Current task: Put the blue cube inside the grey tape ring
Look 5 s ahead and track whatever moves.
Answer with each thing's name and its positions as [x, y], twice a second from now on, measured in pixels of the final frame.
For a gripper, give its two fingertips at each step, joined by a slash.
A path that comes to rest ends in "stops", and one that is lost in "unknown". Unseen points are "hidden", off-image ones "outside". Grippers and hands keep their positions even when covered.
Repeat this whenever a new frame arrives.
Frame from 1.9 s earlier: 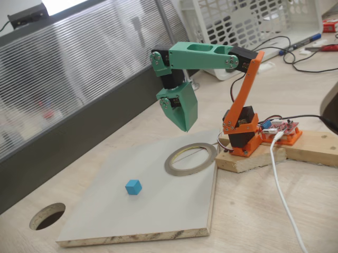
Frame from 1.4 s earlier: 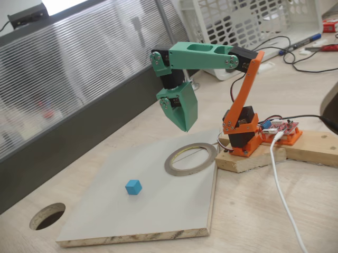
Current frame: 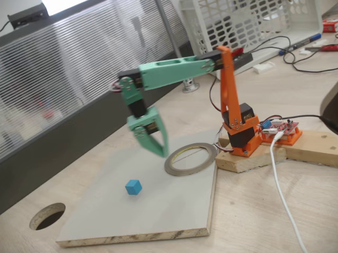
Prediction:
blue cube: [134, 187] [134, 187] [134, 187] [134, 187] [134, 187] [134, 187] [134, 187] [134, 187] [140, 185] [142, 184] [133, 177]
gripper: [171, 165]/[171, 164] [144, 174]/[144, 173] [143, 174]/[144, 173] [142, 173]/[142, 172] [140, 169]/[150, 145] [136, 165]/[150, 135] [148, 184]/[159, 149] [148, 184]/[159, 150] [165, 186]/[171, 150] [156, 196]/[162, 176] [145, 198]/[146, 194]

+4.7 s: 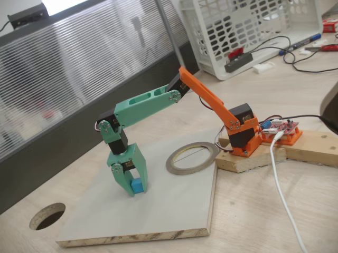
blue cube: [137, 186] [129, 170] [126, 151] [162, 150] [180, 153] [183, 153] stops
gripper: [148, 198]/[151, 190] [132, 185]/[134, 181] [119, 162]/[121, 159] [163, 160]/[165, 157] [182, 166]/[185, 162] [184, 162]/[187, 158] [184, 162]/[187, 158] [189, 161]/[192, 158] [190, 161]/[192, 158] [193, 159]/[205, 145] [193, 156]/[211, 134]

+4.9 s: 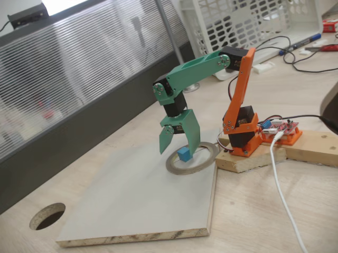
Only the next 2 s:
gripper: [193, 156]/[211, 134] [184, 144]/[203, 124] [182, 126]/[202, 107] [184, 129]/[186, 127] [183, 129]/[184, 128]

